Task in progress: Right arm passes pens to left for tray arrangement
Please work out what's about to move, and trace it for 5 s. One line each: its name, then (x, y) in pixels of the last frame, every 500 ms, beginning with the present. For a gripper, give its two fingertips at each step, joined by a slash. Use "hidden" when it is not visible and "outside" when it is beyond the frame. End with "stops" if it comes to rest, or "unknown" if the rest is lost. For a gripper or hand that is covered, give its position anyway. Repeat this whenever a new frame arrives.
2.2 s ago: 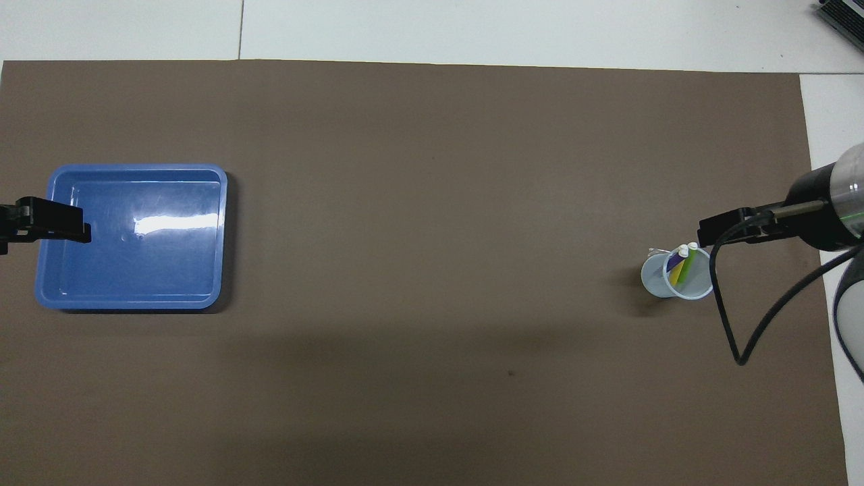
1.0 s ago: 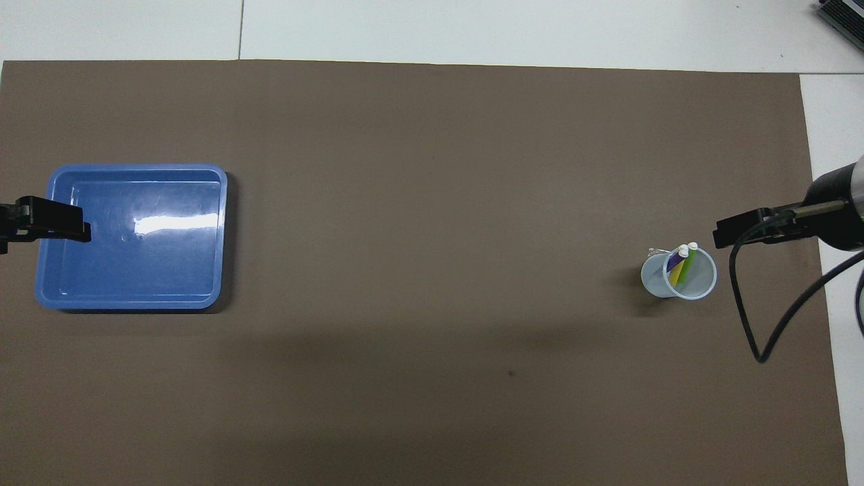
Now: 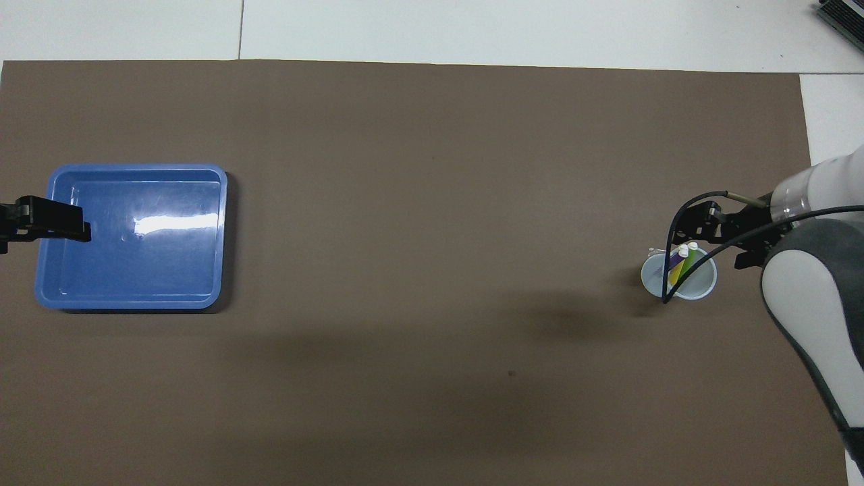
purple pen: (674, 265) (674, 265) (674, 265) (674, 265) (674, 265) (674, 266) (684, 262) (667, 249) (592, 233) (495, 218) (415, 224)
robot's left gripper: (81, 232)/(1, 243) (88, 239)/(10, 251) (122, 261)/(49, 271) (170, 280)/(111, 305) (204, 288)/(169, 337) (244, 263)/(234, 324) (302, 269)/(298, 329) (300, 255)/(311, 317) (285, 234)/(304, 297) (307, 243)/(322, 307) (324, 245)/(337, 312)
robot's right gripper: (737, 261)/(678, 239) (709, 263)/(659, 238) (696, 274)/(655, 253) (702, 274)/(668, 254) (692, 273)/(672, 262) (686, 271)/(677, 266) (705, 262)/(695, 257) (707, 247)/(696, 242) (610, 223)/(600, 215) (495, 203)/(486, 194) (420, 237)/(410, 228)

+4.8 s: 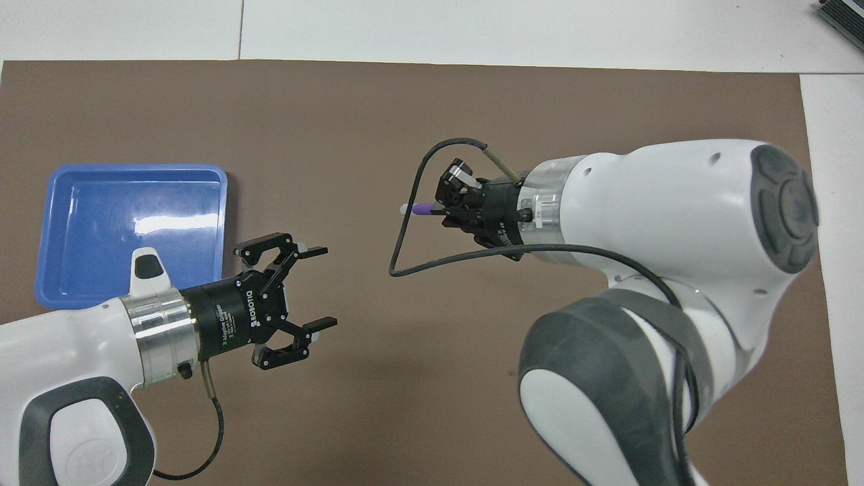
purple pen: (443, 209) (383, 241) (363, 255) (362, 252) (364, 255) (365, 255) (365, 261) (345, 298) (263, 329) (189, 321) (170, 300)
robot's left gripper: (321, 249)/(331, 315) (326, 236)/(344, 298) (338, 234)/(358, 290) (347, 236)/(367, 288) (351, 241)/(357, 256) (354, 241)/(359, 253) (368, 250)/(371, 262) (354, 287)/(351, 297) (270, 325)/(261, 330) (196, 320)/(186, 321) (176, 299)/(166, 299)
robot's right gripper: (445, 218)/(436, 209) (392, 250)/(382, 241) (365, 263)/(355, 255) (365, 259)/(355, 250) (368, 265)/(358, 256) (370, 264)/(360, 255) (393, 274)/(349, 232) (458, 260)/(404, 226) (590, 236)/(532, 231) (668, 227)/(618, 252) (699, 237)/(658, 261)

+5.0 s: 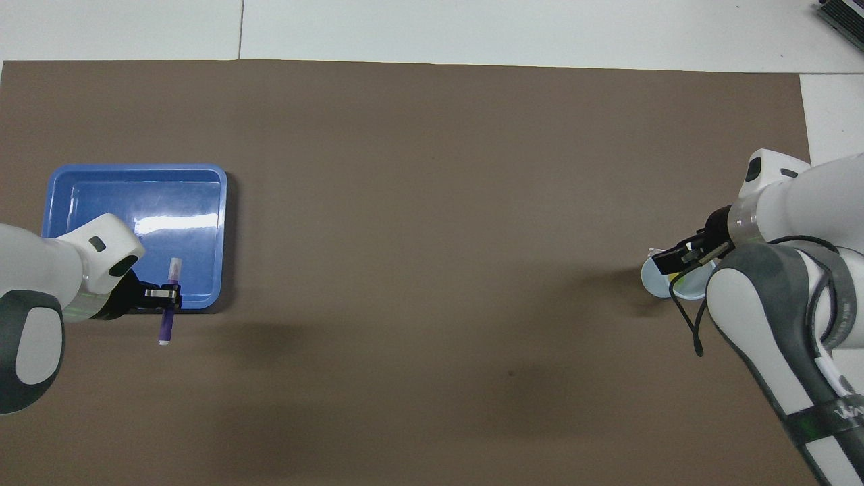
purple pen: (170, 301) (170, 273) (180, 251) (185, 247) stops
robot's left gripper: (175, 301)/(165, 301) (175, 272)/(166, 272) (186, 248)/(177, 249) (190, 245)/(182, 245) (192, 243)/(182, 244) (201, 245)/(167, 245) (191, 241)/(153, 242) (184, 231)/(137, 237) (188, 230)/(138, 244) (207, 218)/(157, 244) (212, 207)/(169, 250)
robot's right gripper: (699, 236)/(658, 260) (699, 240)/(666, 258) (697, 243)/(667, 259) (693, 245)/(670, 258) (691, 248)/(675, 256) (704, 256)/(681, 267) (699, 266)/(699, 266) (704, 234)/(680, 246) (698, 236)/(673, 245) (661, 233)/(636, 241) (666, 226)/(640, 236)

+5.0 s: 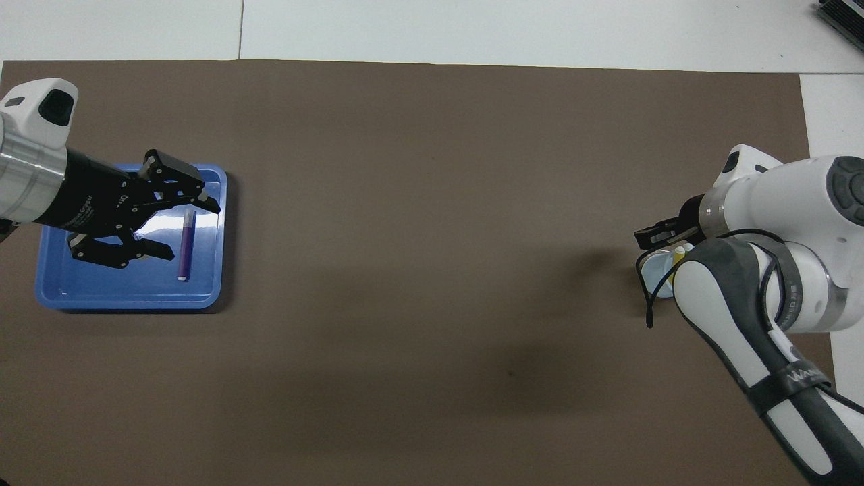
yellow pen: (676, 269) (676, 269) (676, 269) (676, 269) (676, 269) (676, 269) (679, 267) (707, 246) (628, 220) (521, 196) (428, 192)
robot's left gripper: (213, 207)/(170, 250) (220, 200)/(181, 248) (228, 207)/(191, 257) (230, 203)/(193, 253) (230, 200)/(194, 251) (232, 197)/(194, 254) (231, 195)/(194, 253) (233, 195)/(196, 253) (237, 175)/(217, 245) (274, 151)/(280, 223) (313, 145)/(330, 216)
robot's right gripper: (668, 225)/(639, 236) (673, 229)/(645, 241) (676, 242)/(652, 252) (680, 247)/(656, 256) (682, 249)/(663, 256) (683, 250)/(669, 256) (684, 248)/(675, 252) (729, 219)/(718, 223) (649, 191)/(639, 192) (549, 174)/(540, 169) (458, 178)/(449, 170)

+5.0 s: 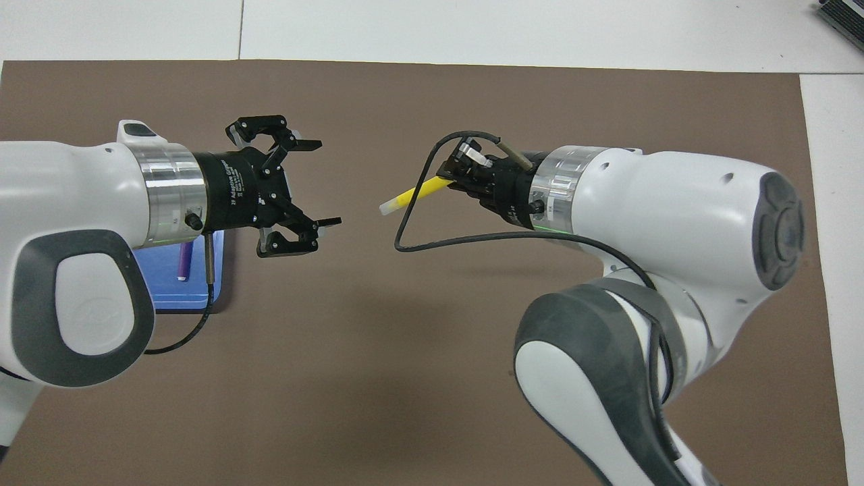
yellow pen: (420, 192) (381, 201) (382, 201) (382, 200) (383, 200) (384, 200) (385, 203) (382, 222) (303, 272) (192, 289) (127, 292)
robot's left gripper: (316, 146)/(334, 216) (357, 177)/(378, 244) (372, 185)/(397, 250) (368, 180)/(395, 242) (374, 184)/(396, 233) (381, 192)/(386, 205) (383, 193)/(388, 205) (384, 210)/(386, 223) (307, 256)/(301, 266) (196, 284)/(185, 287) (133, 289)/(122, 289)
robot's right gripper: (452, 179)/(443, 171) (413, 190)/(405, 182) (414, 189)/(406, 181) (415, 188)/(406, 180) (415, 188)/(407, 180) (417, 187)/(408, 179) (420, 187)/(409, 177) (474, 207)/(428, 176) (584, 215)/(529, 217) (672, 225)/(629, 247) (676, 236)/(647, 257)

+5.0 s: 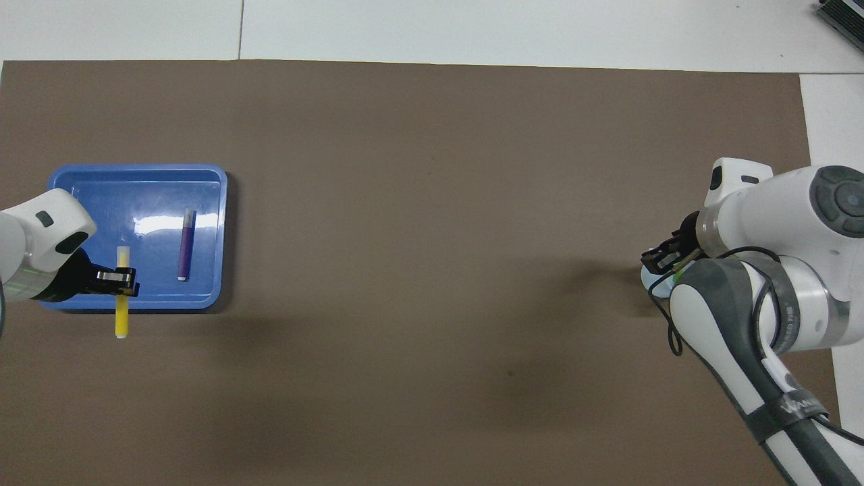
yellow pen: (123, 292) (118, 271) (134, 257) (137, 255) stops
green pen: (679, 267) (679, 267) (679, 267) (679, 268) (680, 268) (680, 269) (711, 250) (645, 234) (542, 209) (447, 192) (385, 191)
robot's left gripper: (131, 287)/(120, 287) (125, 265)/(114, 265) (141, 253)/(131, 253) (151, 248)/(142, 248) (156, 245)/(130, 246) (160, 245)/(126, 246) (149, 244)/(113, 246) (138, 224)/(95, 240) (185, 178)/(162, 230) (219, 140)/(225, 203) (284, 141)/(302, 204)
robot's right gripper: (676, 237)/(649, 257) (683, 241)/(658, 260) (685, 246)/(664, 263) (689, 247)/(673, 260) (684, 247)/(676, 253) (684, 247)/(676, 252) (720, 226)/(711, 232) (670, 200)/(659, 202) (571, 184)/(562, 179) (480, 178)/(473, 168) (419, 187)/(414, 176)

